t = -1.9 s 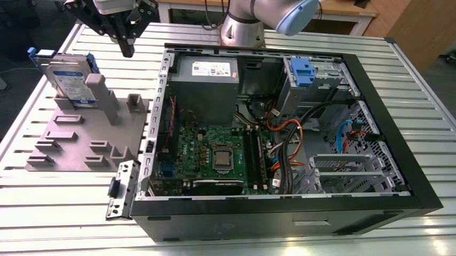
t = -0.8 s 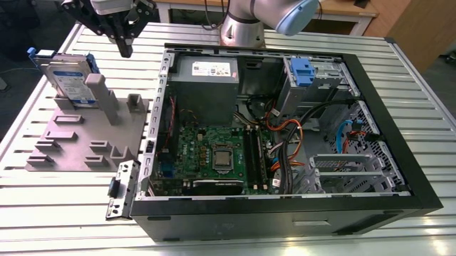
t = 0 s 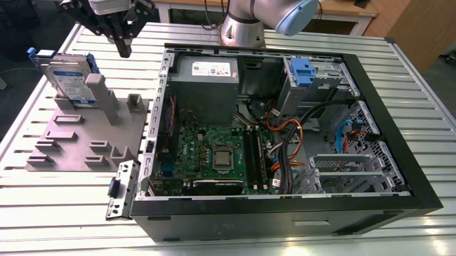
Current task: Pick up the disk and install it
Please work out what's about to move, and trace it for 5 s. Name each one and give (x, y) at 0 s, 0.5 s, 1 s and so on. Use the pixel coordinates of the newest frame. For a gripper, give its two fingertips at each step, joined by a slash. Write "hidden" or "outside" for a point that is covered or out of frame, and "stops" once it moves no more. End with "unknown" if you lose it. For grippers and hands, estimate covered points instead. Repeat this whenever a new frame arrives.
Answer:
gripper: (131, 55)/(130, 55) (129, 55)/(129, 55) (125, 55)/(125, 55) (119, 55)/(119, 55) (114, 53)/(114, 53) stops

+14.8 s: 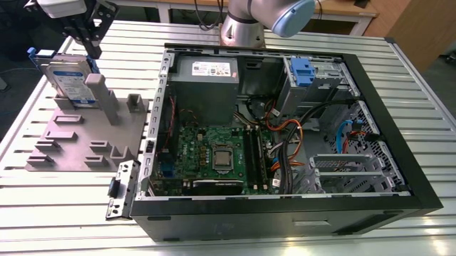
gripper: (101, 56)/(100, 56) (100, 57)/(99, 57) (99, 57)/(99, 57) (98, 57)/(98, 56) (95, 56)/(95, 56) (92, 53)/(91, 53) (87, 51)/(87, 51) (87, 52)/(86, 52) (87, 52)/(86, 52) (86, 52)/(85, 52) (82, 52)/(82, 52)

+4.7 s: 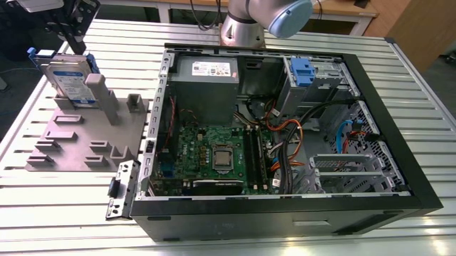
gripper: (84, 52)/(84, 52) (81, 52)/(81, 52) (81, 52)/(80, 52) (81, 52)/(80, 52) (78, 52)/(78, 52) (75, 52)/(75, 52) (73, 52)/(73, 52) (71, 53)/(71, 53) (70, 53)/(69, 53) (70, 53)/(69, 53) (66, 51)/(65, 51)

